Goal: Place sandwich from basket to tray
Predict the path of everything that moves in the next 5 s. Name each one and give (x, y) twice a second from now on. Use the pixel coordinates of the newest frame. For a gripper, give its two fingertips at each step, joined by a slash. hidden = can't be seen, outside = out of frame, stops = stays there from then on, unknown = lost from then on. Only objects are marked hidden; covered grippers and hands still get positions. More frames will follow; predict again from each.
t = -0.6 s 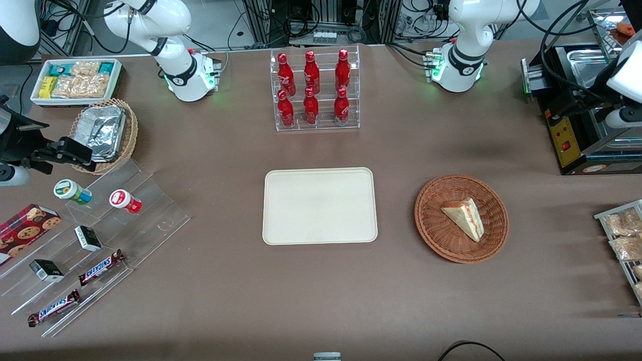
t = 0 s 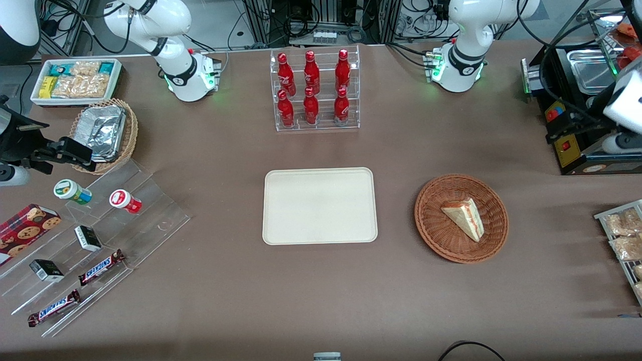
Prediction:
triangular sandwich: (464, 218) (464, 218) (464, 218) (464, 218) (464, 218) (470, 221) (446, 210) (378, 203) (332, 202) (321, 208) (321, 211)
gripper: (548, 141)/(590, 137) (522, 190)/(552, 177) (471, 206)/(493, 189) (460, 209)/(481, 192) (460, 211)/(475, 199) (471, 216)/(476, 211) (453, 192)/(458, 190) (373, 180)/(377, 179) (327, 180)/(331, 180) (319, 189)/(323, 188) (316, 193)/(326, 192)

